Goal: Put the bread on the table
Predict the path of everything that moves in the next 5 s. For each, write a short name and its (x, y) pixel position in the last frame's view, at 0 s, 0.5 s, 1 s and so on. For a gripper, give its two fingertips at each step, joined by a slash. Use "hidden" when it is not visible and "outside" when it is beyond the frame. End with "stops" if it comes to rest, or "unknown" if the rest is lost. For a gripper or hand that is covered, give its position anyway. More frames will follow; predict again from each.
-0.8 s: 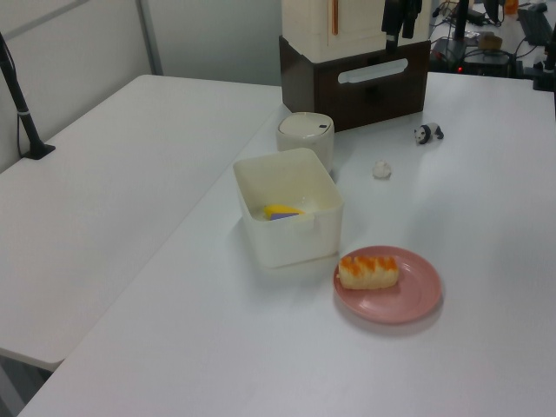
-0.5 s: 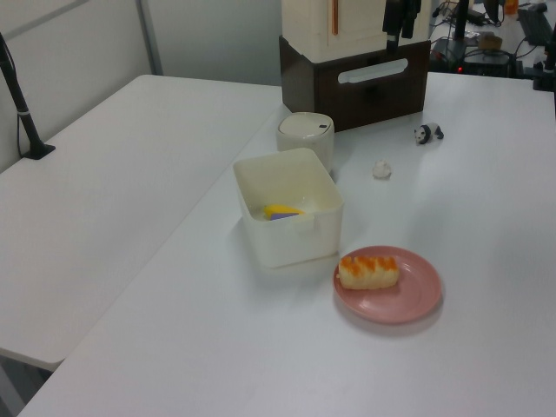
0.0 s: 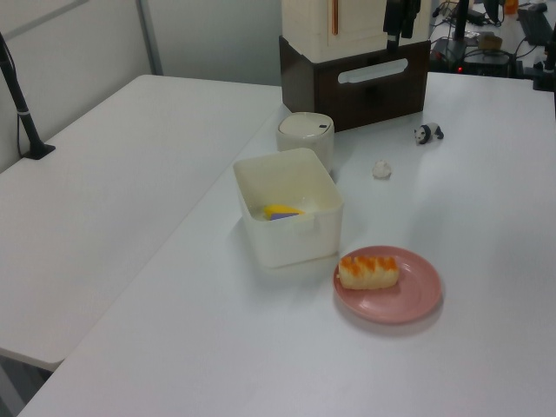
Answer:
gripper: (405, 39)/(392, 53) (405, 40)/(392, 54) (406, 42)/(393, 56) (404, 50)/(393, 65) (405, 51)/(393, 66) (405, 59)/(396, 75) (390, 131)/(391, 155) (399, 193)/(405, 226) (383, 222)/(387, 257) (383, 245)/(387, 283) (380, 253)/(385, 291)

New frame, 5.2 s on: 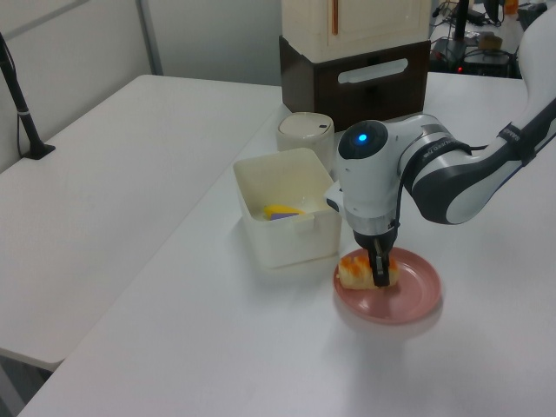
bread roll with orange topping: (368, 273) (372, 248) (389, 182) (400, 146) (389, 170) (386, 188) (387, 198) (389, 208) stops
gripper: (380, 260)/(383, 286) (376, 263)/(377, 268) (410, 172)/(412, 175) (408, 130)/(409, 132) (390, 162)/(390, 164) (398, 185)/(399, 188) (395, 195)/(396, 199) (391, 178)/(399, 205) (385, 119)/(388, 144) (391, 75)/(387, 92) (392, 64)/(381, 77)

